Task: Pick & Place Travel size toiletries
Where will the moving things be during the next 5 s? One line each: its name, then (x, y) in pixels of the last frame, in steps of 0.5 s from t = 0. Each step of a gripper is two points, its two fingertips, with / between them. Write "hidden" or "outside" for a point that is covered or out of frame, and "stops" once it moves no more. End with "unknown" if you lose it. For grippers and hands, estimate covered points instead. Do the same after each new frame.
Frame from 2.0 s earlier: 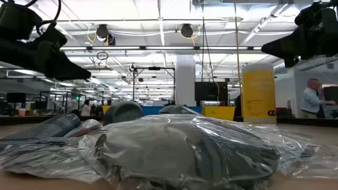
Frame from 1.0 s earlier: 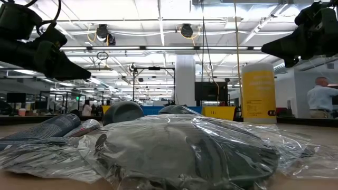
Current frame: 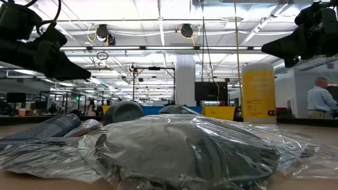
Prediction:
robot's left gripper: (91, 76)/(91, 74) (91, 76)/(91, 74) (93, 70)/(93, 67) (95, 59)/(95, 56) (95, 60)/(95, 56) (95, 60)/(95, 55) stops
robot's right gripper: (263, 47)/(262, 49) (263, 46)/(262, 48) (263, 41)/(262, 44) (249, 38)/(248, 41) (224, 39)/(222, 42) (207, 70)/(205, 72) (195, 87)/(195, 92) (187, 82)/(190, 90) (187, 111)/(191, 113) (184, 108)/(188, 112) (186, 144)/(190, 140)

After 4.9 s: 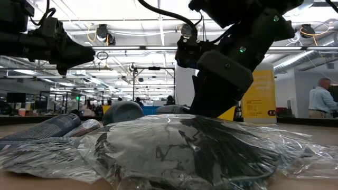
gray deodorant stick: (179, 112) (179, 112) (179, 112) (179, 112) (179, 105) (178, 86) (177, 67) (179, 74) (182, 86) (184, 92) (185, 93)
robot's right gripper: (186, 144)/(190, 139) (186, 139)/(190, 135) (186, 139)/(190, 136) (187, 139)/(190, 136) (184, 119)/(187, 119) (169, 64)/(174, 69) (170, 72)/(176, 74) (171, 78)/(178, 80) (176, 87)/(183, 88) (178, 97)/(186, 98) (178, 96)/(186, 97)

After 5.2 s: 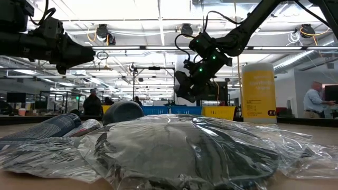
robot's right gripper: (178, 96)/(186, 97) (178, 97)/(188, 97) (174, 96)/(184, 97) (158, 91)/(164, 94) (164, 103)/(164, 104) (168, 106)/(165, 106) (164, 121)/(162, 119) (159, 119)/(158, 117) (157, 131)/(156, 128) (157, 130)/(157, 130) (156, 122)/(156, 122)

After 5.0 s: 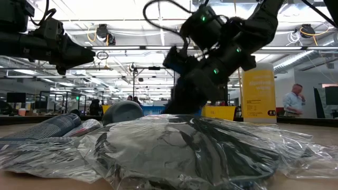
small white tube: hidden (140, 73) (150, 61) (156, 67) (158, 75) (160, 87) (156, 90) (156, 93) hidden hidden hidden
robot's right gripper: (156, 122)/(156, 122) (156, 70)/(157, 71) (160, 68)/(162, 69) (164, 67)/(166, 68) (165, 80)/(167, 80) (165, 88)/(166, 89) (160, 95)/(162, 95) (160, 95)/(163, 96) (159, 95)/(163, 96) (147, 91)/(149, 93) (137, 76)/(138, 79)

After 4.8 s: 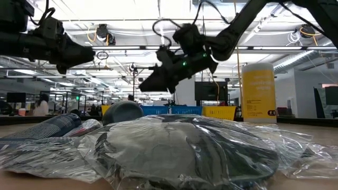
robot's left gripper: (95, 58)/(95, 54) (93, 65)/(91, 60) (103, 74)/(101, 69) (120, 91)/(117, 89) (132, 102)/(129, 101) (134, 116)/(130, 117) (139, 115)/(134, 117) (138, 129)/(134, 134) (140, 129)/(135, 133) (137, 132)/(137, 132) (123, 104)/(122, 105)
robot's right gripper: (138, 85)/(140, 88) (146, 66)/(146, 70) (163, 66)/(160, 72) (169, 64)/(165, 71) (171, 65)/(167, 72) stops

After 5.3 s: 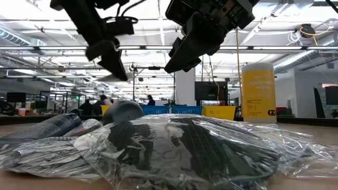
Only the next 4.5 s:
small white tube: (116, 78) (130, 80) (144, 83) (153, 86) (155, 87) (154, 87) hidden hidden hidden hidden
robot's left gripper: (128, 79)/(128, 79) (145, 68)/(145, 68) (159, 72)/(160, 72) (162, 80)/(164, 80) (162, 82)/(163, 82) (160, 82)/(162, 82) (158, 81)/(164, 81) (160, 82)/(166, 82) (164, 90)/(169, 91) (162, 98)/(164, 104)
robot's right gripper: (171, 63)/(166, 70) (170, 61)/(165, 68) (163, 55)/(159, 62) (163, 55)/(159, 62) (163, 54)/(158, 61) (163, 54)/(158, 61) (163, 54)/(158, 61) (163, 55)/(158, 62) (170, 79)/(167, 82) (180, 91)/(178, 93)

